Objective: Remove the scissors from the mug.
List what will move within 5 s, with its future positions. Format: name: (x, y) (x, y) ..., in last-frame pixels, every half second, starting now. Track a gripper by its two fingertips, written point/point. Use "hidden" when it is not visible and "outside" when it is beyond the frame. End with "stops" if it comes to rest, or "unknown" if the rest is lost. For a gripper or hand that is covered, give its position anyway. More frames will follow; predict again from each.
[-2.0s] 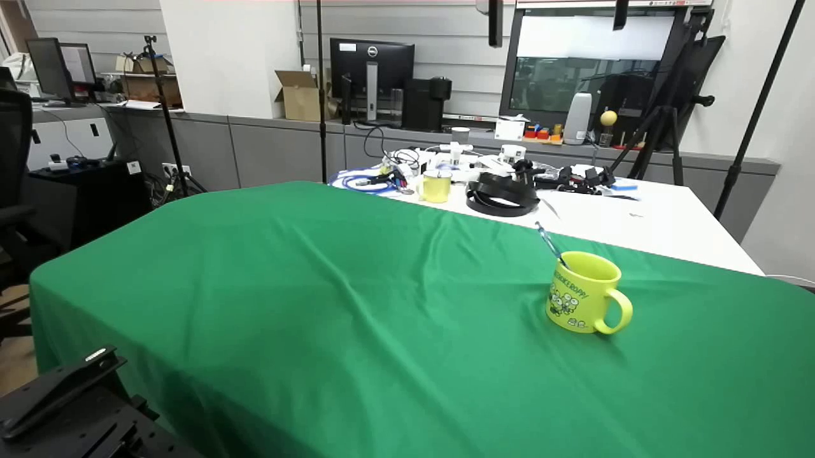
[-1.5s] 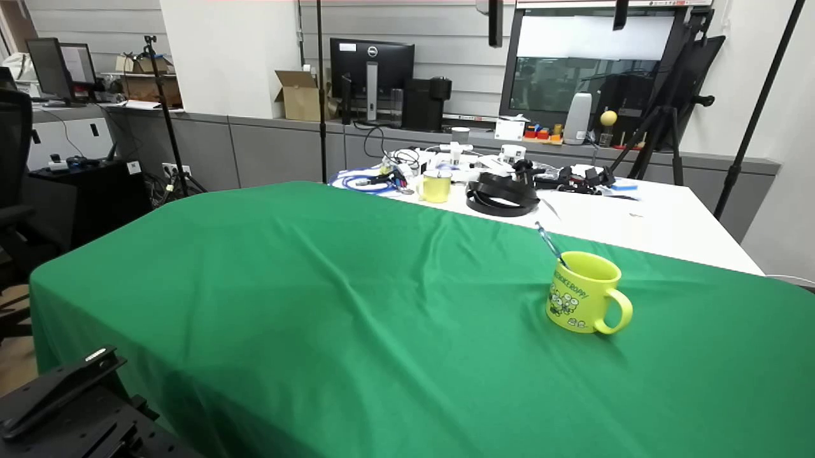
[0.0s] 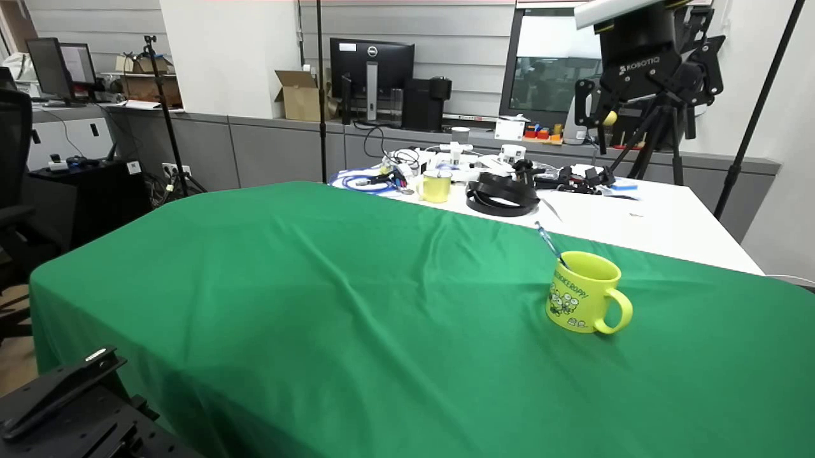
blue scissors with clear handles: (567, 270) (567, 270) (567, 270) (567, 270) (567, 270) (567, 270) (567, 270) (567, 270) (569, 269) (572, 268) (582, 252)
gripper: (686, 140)/(607, 155) (650, 149)/(579, 162) (619, 161)/(553, 173) (605, 173)/(541, 188) (599, 188)/(534, 205) (593, 201)/(529, 218) (589, 205)/(527, 221) (592, 207)/(532, 229) (590, 216)/(533, 238) (574, 232)/(549, 241) (571, 235)/(565, 237)

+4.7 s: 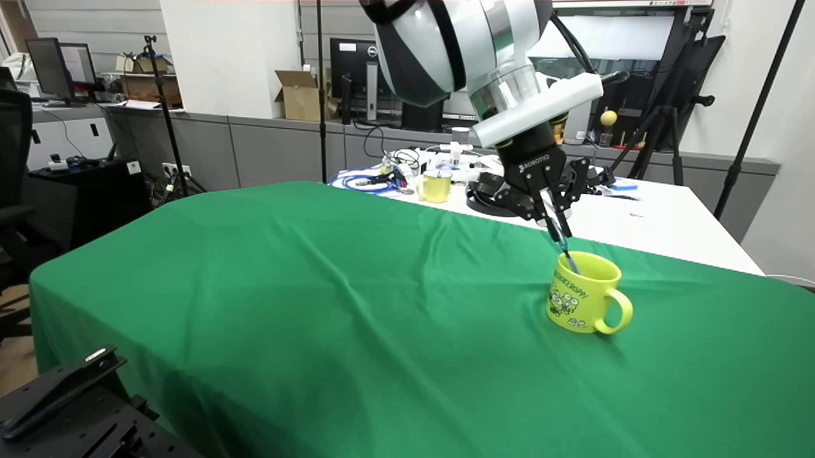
blue scissors with clear handles: (573, 267) (589, 239) (605, 210) (610, 163) (545, 146) (463, 148) (392, 171) (347, 206) (340, 246) (337, 268) (346, 309)
gripper: (568, 236)/(557, 240) (576, 232)/(569, 234) (602, 180)/(595, 182) (619, 122)/(612, 124) (557, 114)/(551, 113) (476, 122)/(472, 119) (417, 146)/(413, 142) (384, 184)/(381, 179) (379, 230)/(376, 225) (376, 249)/(373, 244) (394, 255)/(381, 232)

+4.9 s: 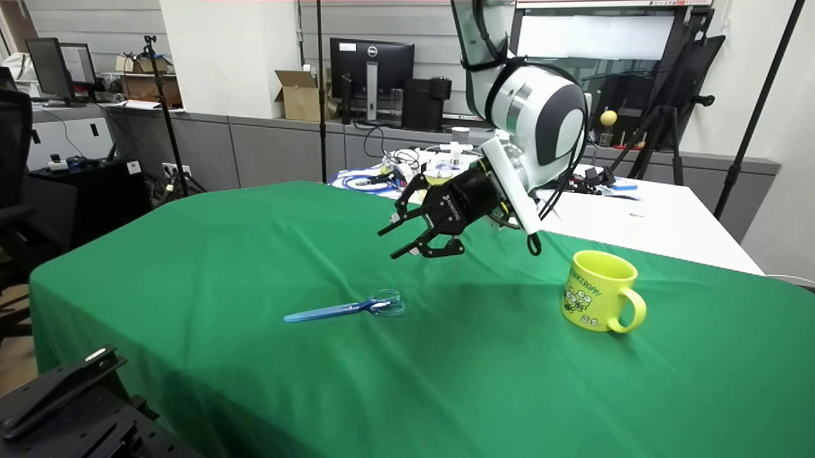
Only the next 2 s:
gripper: (390, 257)/(379, 238) (430, 219)/(401, 176) (468, 181)/(428, 144) (494, 171)/(449, 152) (516, 172)/(469, 165)

